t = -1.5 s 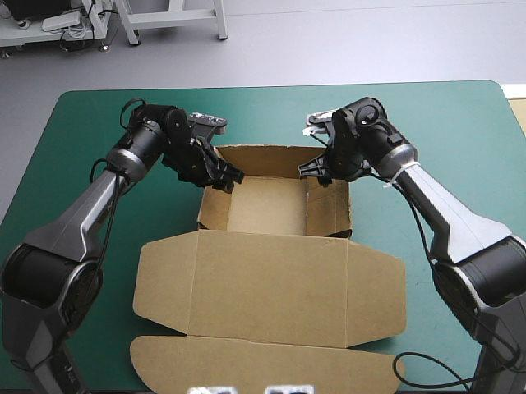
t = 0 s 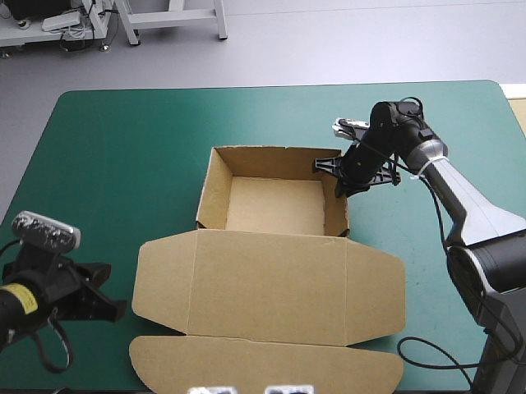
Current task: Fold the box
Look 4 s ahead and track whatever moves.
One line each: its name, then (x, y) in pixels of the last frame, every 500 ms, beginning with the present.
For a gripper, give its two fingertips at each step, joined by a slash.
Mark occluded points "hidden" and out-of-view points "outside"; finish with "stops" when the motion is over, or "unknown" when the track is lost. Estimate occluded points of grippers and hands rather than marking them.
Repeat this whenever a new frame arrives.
brown cardboard box: (269, 275) (336, 260) (404, 244) (432, 238) stops
left gripper: (110, 268)/(125, 307) (94, 281)/(112, 323) (79, 294)/(99, 340) (71, 298)/(93, 346) (70, 297)/(93, 345) (101, 307)/(119, 351) (101, 331)/(117, 381) (103, 337)/(118, 386) (105, 343)/(119, 391)
right gripper: (338, 195)/(343, 194) (414, 197)/(419, 196) (491, 199)/(495, 198) outside outside (448, 308)/(483, 271) (422, 356)/(452, 323) stops

